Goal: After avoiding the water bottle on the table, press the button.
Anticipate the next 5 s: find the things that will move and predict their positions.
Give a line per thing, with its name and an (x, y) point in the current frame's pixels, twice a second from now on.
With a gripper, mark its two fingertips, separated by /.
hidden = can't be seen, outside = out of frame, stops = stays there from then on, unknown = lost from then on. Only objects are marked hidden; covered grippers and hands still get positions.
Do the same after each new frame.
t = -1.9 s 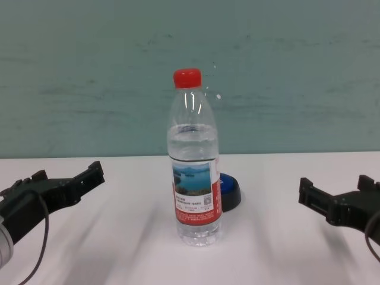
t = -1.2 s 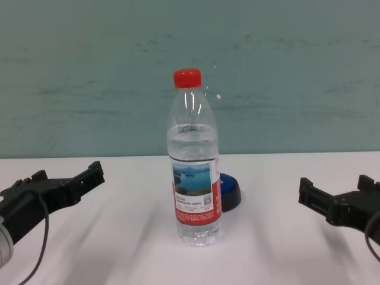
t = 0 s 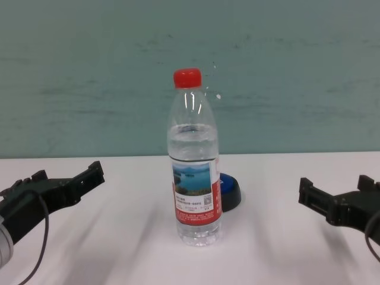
robot's left gripper: (32, 161)/(86, 166) (41, 156)/(96, 162) (48, 151)/(103, 159) (57, 146)/(112, 155) (71, 142)/(127, 153) (88, 138)/(143, 150) (93, 138)/(148, 150) stops

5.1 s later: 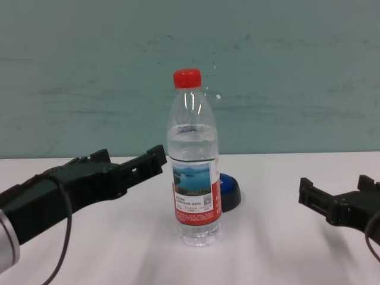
robot's left gripper: (95, 139)/(150, 152) (90, 138)/(145, 150) (73, 140)/(129, 151) (54, 144)/(108, 155) (50, 139)/(103, 152) (59, 129)/(109, 143) (64, 119)/(112, 134) (65, 112)/(113, 126) (69, 109)/(116, 124) (75, 110)/(120, 125) (80, 111)/(124, 126)

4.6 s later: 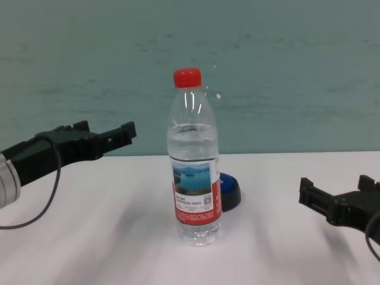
robot's left gripper: (76, 111)/(121, 126) (81, 111)/(125, 126) (85, 111)/(129, 126) (88, 109)/(132, 126) (92, 108)/(135, 125) (99, 107)/(140, 124) (105, 106)/(146, 123) (108, 107)/(148, 124) (109, 107)/(149, 125) (111, 106)/(151, 124) (115, 106)/(154, 124)

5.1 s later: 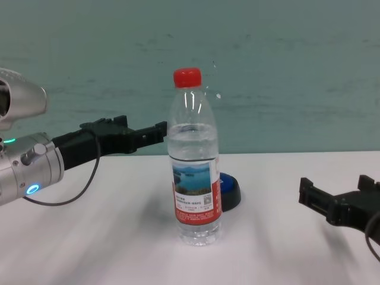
robot's left gripper: (116, 106)/(155, 124) (119, 105)/(158, 123) (120, 105)/(158, 123) (119, 106)/(157, 125) (119, 107)/(157, 125) (120, 106)/(157, 124) (123, 106)/(160, 124) (127, 106)/(163, 124) (130, 105)/(166, 123) (127, 105)/(163, 122) (113, 103)/(150, 120)

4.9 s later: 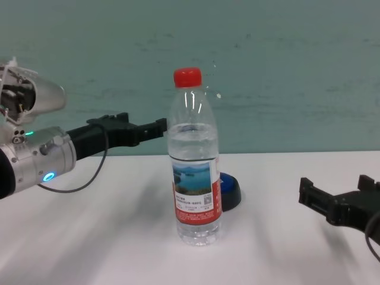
robot's left gripper: (117, 103)/(153, 120) (97, 102)/(135, 118) (75, 102)/(115, 117) (54, 103)/(96, 117) (39, 106)/(85, 119) (34, 108)/(81, 121) (33, 114)/(82, 126) (42, 119)/(93, 130) (62, 128)/(114, 139) (82, 139)/(134, 149) (90, 143)/(142, 153)

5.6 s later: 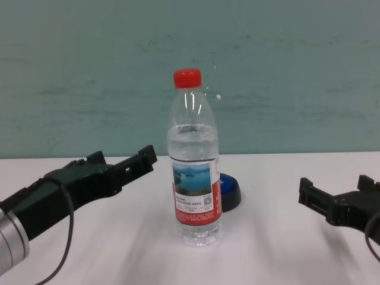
robot's right gripper: (299, 177)/(352, 177) (298, 167)/(350, 168) (293, 154)/(344, 154) (288, 142)/(336, 141) (283, 134)/(328, 133) (274, 132)/(318, 131) (266, 134)/(309, 132) (258, 135)/(300, 132) (247, 136)/(287, 133) (237, 139)/(276, 135) (229, 140)/(267, 136)

